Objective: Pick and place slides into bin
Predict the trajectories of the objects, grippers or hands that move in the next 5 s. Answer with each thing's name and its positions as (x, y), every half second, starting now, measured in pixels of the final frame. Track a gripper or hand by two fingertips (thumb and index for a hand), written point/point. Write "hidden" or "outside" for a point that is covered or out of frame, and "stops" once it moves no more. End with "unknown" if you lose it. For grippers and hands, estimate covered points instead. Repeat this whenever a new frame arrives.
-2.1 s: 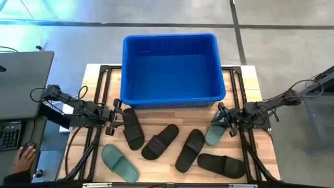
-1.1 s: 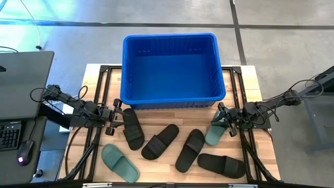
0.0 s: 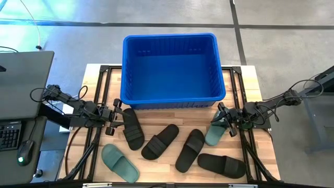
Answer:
robot's left gripper: (131, 117)/(129, 123) (131, 117)/(129, 123) (131, 117)/(129, 123) (131, 116)/(130, 122) (131, 109)/(131, 115) (132, 107)/(132, 113) (132, 112)/(132, 118) (132, 109)/(132, 115) (132, 106)/(133, 111) (129, 99)/(131, 104) (126, 102)/(127, 109)

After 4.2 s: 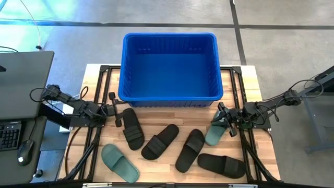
robot's left gripper: (131, 103)/(132, 109) (129, 98)/(131, 104) (118, 110)/(116, 117) (118, 103)/(119, 111) (120, 101)/(121, 108) (122, 102)/(122, 110) (123, 103)/(123, 110) stops
robot's right gripper: (212, 125)/(211, 123) (213, 122)/(212, 120) (212, 117)/(211, 115) (217, 124)/(215, 122) (199, 138)/(198, 136) (215, 134)/(216, 132) (228, 129)/(229, 127) (227, 130)/(228, 128) (223, 130)/(224, 128) (225, 129)/(227, 123) (223, 125)/(226, 119)

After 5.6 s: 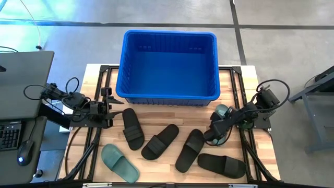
green slide sandal: (220, 125) (215, 132) (201, 141) (195, 122) (197, 84) (197, 63) (197, 66) (198, 67) (200, 65) (198, 66) (198, 69)
human hand on the right: outside outside outside outside outside outside outside (224, 187)/(233, 183) (224, 185)/(234, 179) (222, 183)/(232, 177) (222, 182)/(232, 176)
robot's right gripper: (227, 120)/(230, 116) (222, 127)/(222, 127) (203, 132)/(203, 132) (196, 104)/(196, 104) (211, 59)/(211, 59) (197, 49)/(197, 49) (202, 57)/(202, 57) (202, 58)/(203, 56) (201, 59)/(203, 57) (200, 61)/(203, 57) (200, 62)/(204, 58)

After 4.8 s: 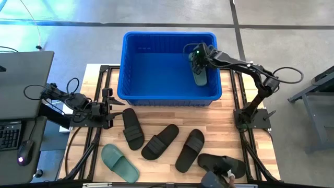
robot's left gripper: (125, 106)/(125, 113) (125, 106)/(125, 113) (121, 112)/(119, 119) (134, 126)/(131, 132) (125, 142)/(123, 148) (121, 154)/(121, 160) (121, 157)/(123, 164) (115, 158)/(117, 164) (116, 158)/(119, 164) (118, 159)/(121, 164) (120, 161)/(122, 167)
robot's right gripper: (198, 62)/(201, 58) (195, 64)/(198, 60) (185, 66)/(187, 61) (182, 84)/(184, 78) (184, 95)/(185, 89) (180, 93)/(181, 88) (179, 93)/(180, 87) stops

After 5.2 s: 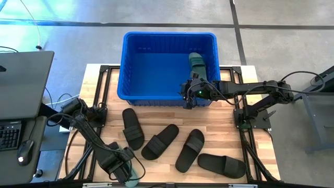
green slide sandal: (123, 166) (124, 165) (123, 164) (122, 161) (120, 158) (119, 157) (123, 154) (137, 148) (149, 133) (161, 104) (173, 75)
robot's left gripper: (120, 160)/(123, 166) (115, 155)/(118, 160) (120, 158)/(122, 164) (110, 155)/(113, 160) (108, 152)/(111, 157) (106, 152)/(109, 156) (108, 154)/(108, 154) (133, 155)/(133, 155) (156, 114)/(156, 114) (177, 60)/(177, 60) (177, 54)/(177, 54)
robot's right gripper: (177, 92)/(178, 86) (177, 93)/(178, 87) (177, 94)/(178, 88) (176, 94)/(177, 88) (173, 96)/(174, 90) (173, 96)/(174, 90) (172, 96)/(173, 90) (171, 103)/(171, 97) (190, 119)/(191, 113) (195, 119)/(197, 113) (197, 120)/(199, 114)

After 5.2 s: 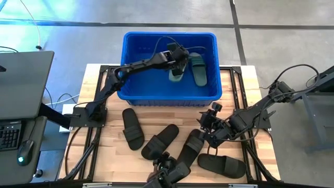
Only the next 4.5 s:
black slide sandal: (190, 150) (190, 150) (190, 150) (190, 150) (190, 150) (190, 150) (190, 149) (194, 145) (203, 140) (210, 136)
robot's left gripper: (177, 55)/(177, 56) (180, 57)/(180, 60) (184, 58)/(185, 65) (186, 53)/(186, 60) (178, 66)/(176, 72) stops
robot's right gripper: (197, 119)/(199, 114) (198, 120)/(201, 114) (198, 120)/(201, 114) (199, 122)/(201, 117) (193, 148)/(193, 142) (189, 151)/(189, 145) (190, 150)/(190, 144) (195, 143)/(196, 137) (207, 139)/(208, 133) (214, 135)/(215, 130)

